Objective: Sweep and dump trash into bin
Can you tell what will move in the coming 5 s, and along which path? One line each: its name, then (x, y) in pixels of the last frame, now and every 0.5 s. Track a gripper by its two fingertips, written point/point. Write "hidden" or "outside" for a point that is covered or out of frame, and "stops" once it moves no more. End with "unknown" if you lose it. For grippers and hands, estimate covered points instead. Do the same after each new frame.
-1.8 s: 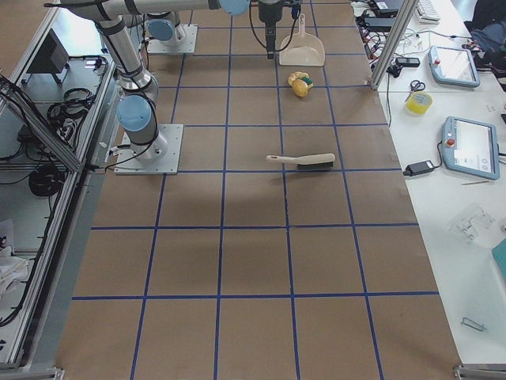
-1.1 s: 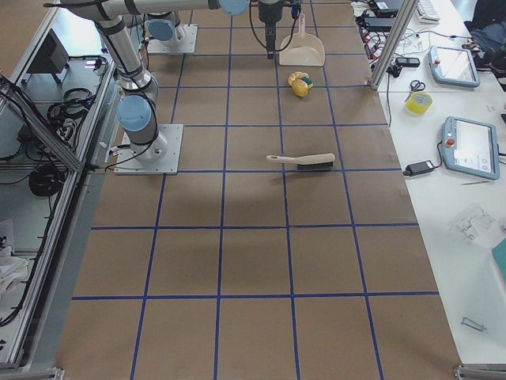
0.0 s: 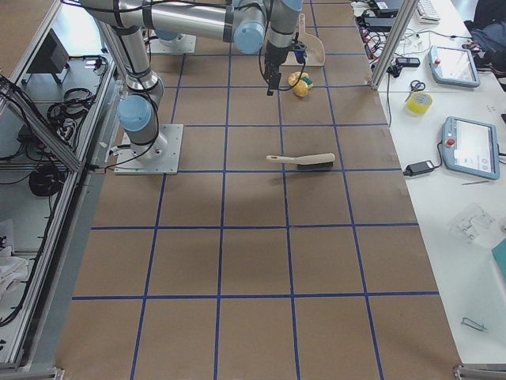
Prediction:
beige hand brush with black bristles: (305, 161) (305, 161) (305, 161) (305, 160) (306, 158) (307, 156) (302, 139) (296, 118) (289, 97) (289, 94) (289, 91)
robot's left gripper: (297, 1)/(282, 3) (305, 11)/(289, 10) (308, 20)/(292, 19) (310, 24)/(295, 23) (309, 27)/(296, 26) (308, 27)/(296, 27) (309, 26)/(297, 26) (306, 27)/(300, 27) stops
robot's right gripper: (271, 97)/(276, 112) (281, 135)/(288, 152) (279, 149)/(286, 165) (273, 153)/(279, 168) (273, 156)/(277, 167) (276, 157)/(277, 162) (271, 134)/(272, 139) (265, 107)/(264, 111) (261, 89)/(260, 92) (261, 85)/(260, 88) (263, 83)/(262, 87)

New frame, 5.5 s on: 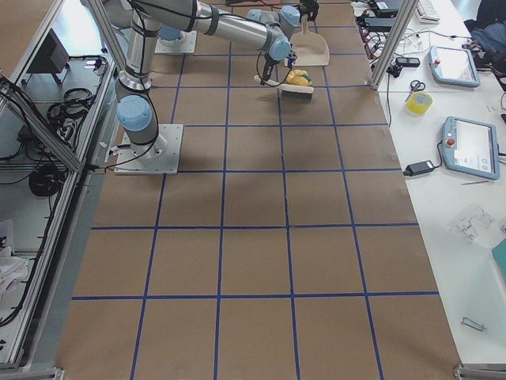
beige hand brush with black bristles: (289, 88) (289, 82) (290, 76) (292, 68) (294, 59) (297, 56) (301, 62) (305, 73) (308, 111) (311, 149) (308, 162)
yellow potato-shaped piece: (299, 82) (300, 75) (302, 69) (306, 62) (311, 55) (315, 51) stops
small golden croissant: (296, 74) (295, 69) (294, 63) (294, 58) (295, 53) stops
green and yellow sponge: (307, 79) (306, 72) (305, 64) (304, 57) (303, 50) (303, 46) stops
robot's right gripper: (262, 81)/(262, 85) (264, 77)/(263, 81) (263, 71)/(263, 74) (264, 62)/(263, 65) (265, 56)/(264, 59) (266, 50)/(266, 54) (271, 52)/(271, 56) (279, 78)/(279, 82) (282, 127)/(283, 132) (284, 156)/(284, 162) (276, 157)/(276, 163)

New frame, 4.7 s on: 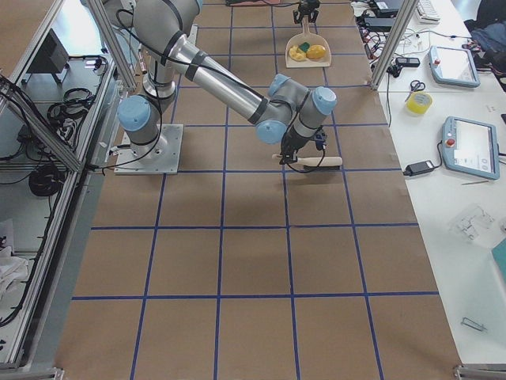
beige hand brush with black bristles: (311, 162) (306, 162) (301, 161) stops
robot's left gripper: (305, 31)/(303, 31) (305, 30)/(303, 30) (306, 27)/(304, 27) (306, 14)/(305, 14) outside outside outside outside outside outside outside
robot's right gripper: (281, 158)/(281, 163) (273, 156)/(274, 162) (270, 156)/(271, 162) (270, 155)/(271, 164) (273, 150)/(275, 165) (283, 124)/(285, 142) (283, 72)/(283, 89) (278, 42)/(277, 58) stops

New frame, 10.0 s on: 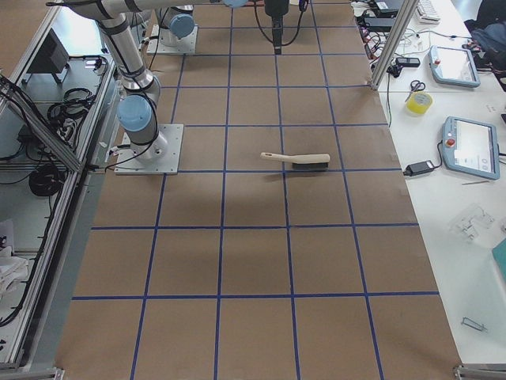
beige dustpan: hidden (304, 25) (303, 30) (302, 39) (301, 42) (301, 42) (301, 43) (302, 45) stops
robot's left gripper: outside outside (305, 13)/(304, 13) (302, 21)/(301, 21) (300, 20)/(299, 20) (301, 22)/(299, 21) (300, 22)/(299, 22) (302, 25)/(300, 25) (304, 26)/(299, 26) (309, 19)/(297, 19) (305, 1)/(293, 2)

